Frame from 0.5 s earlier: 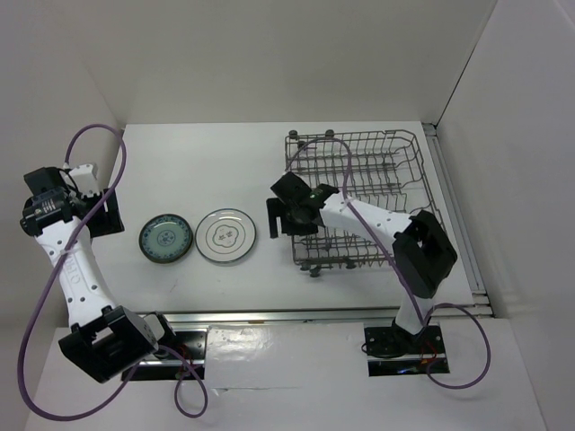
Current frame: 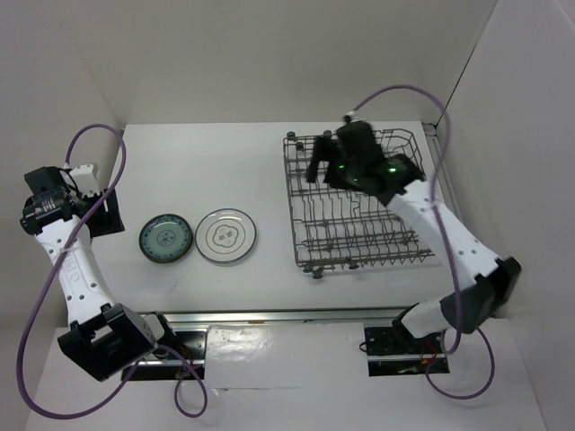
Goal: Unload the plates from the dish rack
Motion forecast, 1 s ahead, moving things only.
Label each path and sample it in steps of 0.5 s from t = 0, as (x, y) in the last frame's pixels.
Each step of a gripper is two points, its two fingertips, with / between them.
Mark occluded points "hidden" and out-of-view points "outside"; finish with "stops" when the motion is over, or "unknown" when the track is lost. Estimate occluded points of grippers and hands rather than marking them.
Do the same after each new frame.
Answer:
robot's left gripper: (96, 232)/(123, 227) (89, 223)/(116, 217) (85, 222)/(114, 217)
robot's right gripper: (308, 175)/(339, 181) (393, 192)/(425, 206) (394, 197)/(427, 210)

